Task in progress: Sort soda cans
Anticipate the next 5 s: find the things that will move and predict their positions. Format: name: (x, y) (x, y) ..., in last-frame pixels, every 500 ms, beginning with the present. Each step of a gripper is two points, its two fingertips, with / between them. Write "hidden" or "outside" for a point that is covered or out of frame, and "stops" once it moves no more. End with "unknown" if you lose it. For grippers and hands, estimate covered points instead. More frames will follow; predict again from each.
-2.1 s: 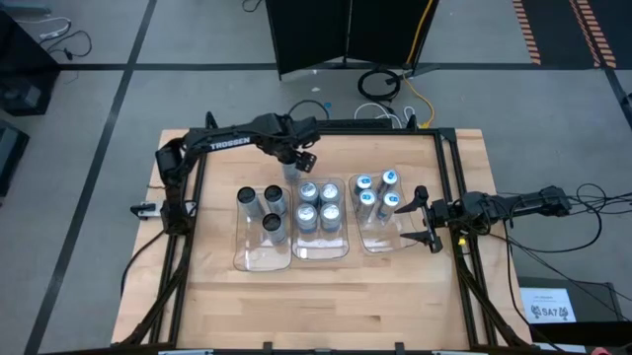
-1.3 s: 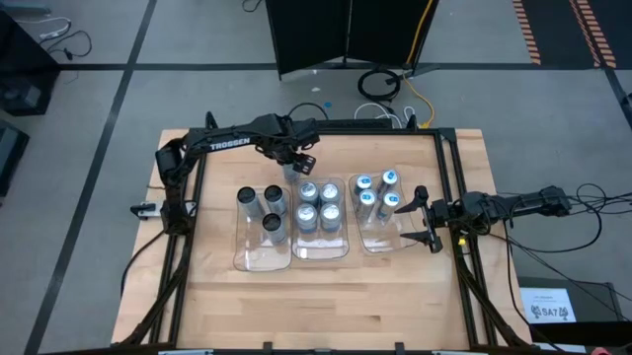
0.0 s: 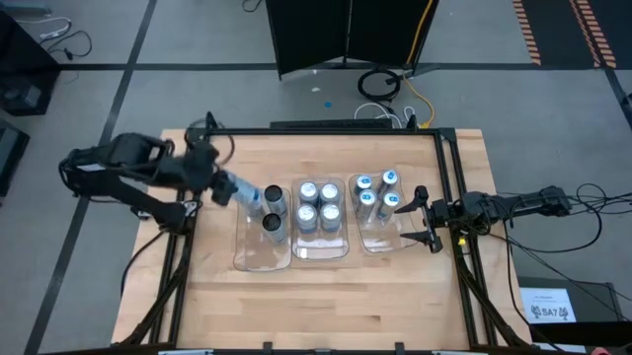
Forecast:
silver soda can with black top: (240, 189) (245, 211) (248, 231) (236, 234) (235, 231) (236, 228) (237, 225) (244, 225) (250, 228) hidden hidden
robot's left gripper: (224, 177)/(238, 184) (236, 208)/(251, 220) (231, 217)/(245, 231) (225, 222)/(238, 237) (229, 218)/(243, 230) (231, 210)/(245, 221) (229, 207)/(243, 218) (238, 207)/(251, 218) (247, 217)/(261, 226) stops

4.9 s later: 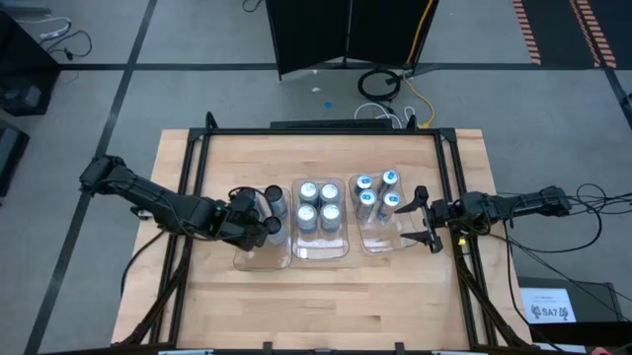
robot's left gripper: (249, 216)/(263, 225) (241, 218)/(261, 231) (248, 217)/(267, 231) (245, 209)/(264, 226) (253, 247)/(257, 275) (276, 259)/(270, 288) (270, 236)/(260, 263) (253, 213)/(245, 240) (243, 201)/(236, 228) (249, 203)/(244, 229) (248, 188)/(249, 213)

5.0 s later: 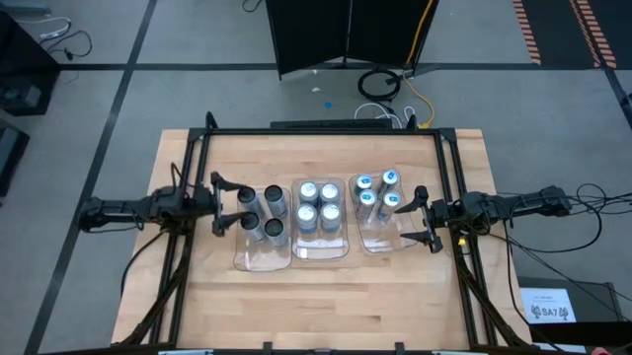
robot's right gripper: (400, 234)/(394, 213) (400, 234)/(394, 213) (399, 234)/(394, 212) (396, 218)/(395, 198) stops

